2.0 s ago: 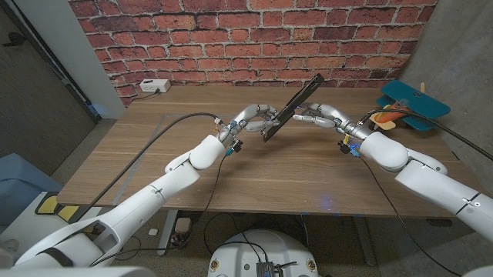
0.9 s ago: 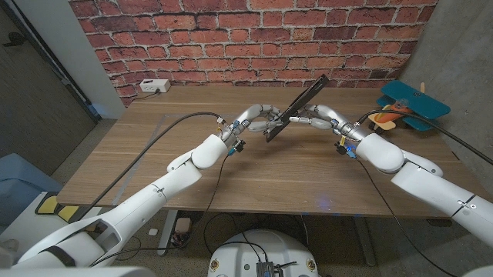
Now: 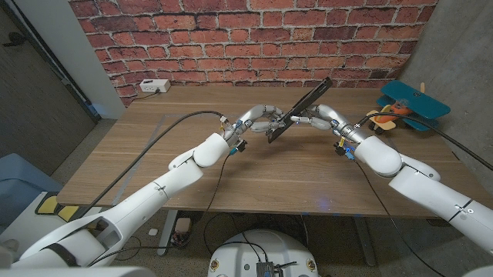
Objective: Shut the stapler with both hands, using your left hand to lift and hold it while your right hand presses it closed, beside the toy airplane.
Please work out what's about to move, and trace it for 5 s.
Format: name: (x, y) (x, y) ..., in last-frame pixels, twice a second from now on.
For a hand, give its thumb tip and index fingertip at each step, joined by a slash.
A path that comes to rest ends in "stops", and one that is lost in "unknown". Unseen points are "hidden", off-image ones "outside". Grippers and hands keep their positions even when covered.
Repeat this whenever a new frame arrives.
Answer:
black stapler: (300, 110) (302, 111) (303, 111) (303, 112) (303, 112) (305, 113) (306, 116) (307, 117) (308, 115) stops
left robot hand: (283, 124)/(283, 115) (285, 125)/(285, 116) (286, 125)/(287, 117) (286, 126)/(287, 118) (287, 126)/(288, 118) (288, 125)/(289, 117) (288, 120)/(289, 116) (287, 117)/(288, 113) (283, 114)/(285, 108) (284, 111)/(285, 101) (287, 108)/(288, 92)
right robot hand: (291, 118)/(301, 110) (293, 121)/(303, 112) (293, 122)/(305, 112) (293, 123)/(305, 113) (294, 124)/(305, 113) (295, 124)/(307, 114) (296, 127)/(310, 117) (297, 128)/(311, 119) (298, 125)/(312, 117) stops

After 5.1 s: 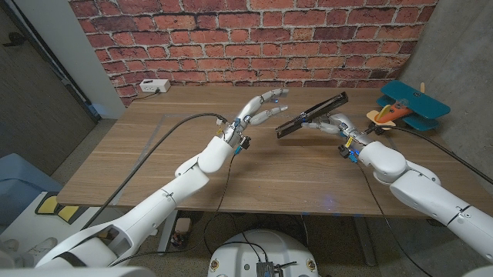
black stapler: (312, 115) (310, 116) (305, 114) (300, 114) (297, 115) (295, 117) (294, 119) (293, 120) (291, 121) stops
left robot hand: (287, 108)/(289, 91) (294, 106)/(297, 88) (300, 104)/(304, 85) (306, 104)/(308, 84) (309, 106)/(312, 85) (311, 107)/(314, 86) (313, 108)/(316, 87) (314, 109)/(318, 89) (313, 109)/(317, 91) stops
right robot hand: (302, 125)/(315, 116) (300, 125)/(313, 117) (295, 124)/(308, 116) (291, 124)/(304, 115) (288, 126)/(302, 117) (287, 128)/(300, 118) (287, 130)/(299, 119) (286, 132)/(298, 120) (284, 132)/(297, 121) stops

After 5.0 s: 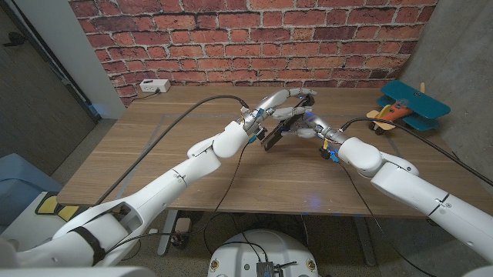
black stapler: (289, 122) (288, 122) (287, 122) (287, 121) (288, 120) (289, 119) (292, 119) (294, 119) (296, 119) stops
right robot hand: (281, 133)/(294, 121) (280, 132)/(293, 120) (280, 132)/(293, 120) (281, 132)/(293, 120) (284, 132)/(295, 120) (286, 132)/(296, 121) (289, 131)/(297, 121) (292, 130)/(299, 120) (296, 130)/(302, 119) (301, 129)/(305, 119) (303, 129)/(307, 118)

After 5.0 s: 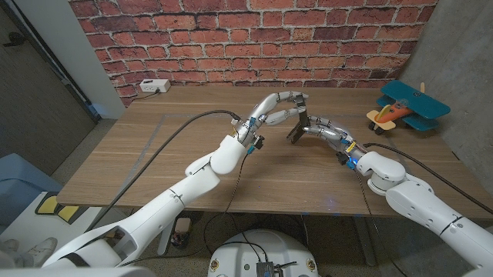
left robot hand: (303, 109)/(308, 96) (300, 108)/(303, 96) (298, 107)/(300, 95) (296, 110)/(296, 99) (295, 112)/(293, 102) (293, 112)/(292, 102) (291, 112)/(290, 102) (288, 113)/(287, 101) (283, 113)/(283, 100) (279, 114)/(280, 99) (275, 112)/(274, 96)
right robot hand: (303, 129)/(307, 118) (306, 127)/(308, 117) (310, 125)/(311, 115) (312, 123)/(313, 113) (314, 121)/(314, 112) (313, 120)/(314, 112) (312, 120)/(313, 112) (311, 119)/(313, 112) (311, 117)/(312, 112) stops

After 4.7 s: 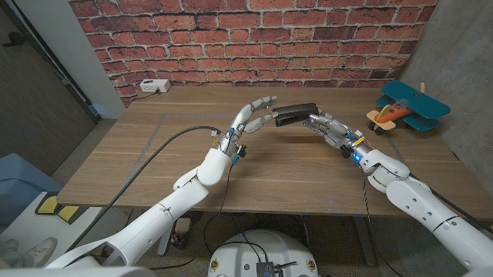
left robot hand: (277, 113)/(277, 97) (273, 112)/(271, 95) (270, 110)/(265, 96) (266, 108)/(261, 98) (263, 106)/(261, 102) (264, 105)/(264, 106) (265, 105)/(267, 113) (266, 105)/(270, 117) (267, 105)/(272, 120) (269, 105)/(274, 123) (271, 107)/(275, 124)
right robot hand: (310, 115)/(312, 112) (310, 114)/(312, 110) (309, 112)/(312, 109) (309, 110)/(312, 108) (309, 110)/(312, 107) (308, 110)/(311, 107) (306, 109)/(309, 106) stops

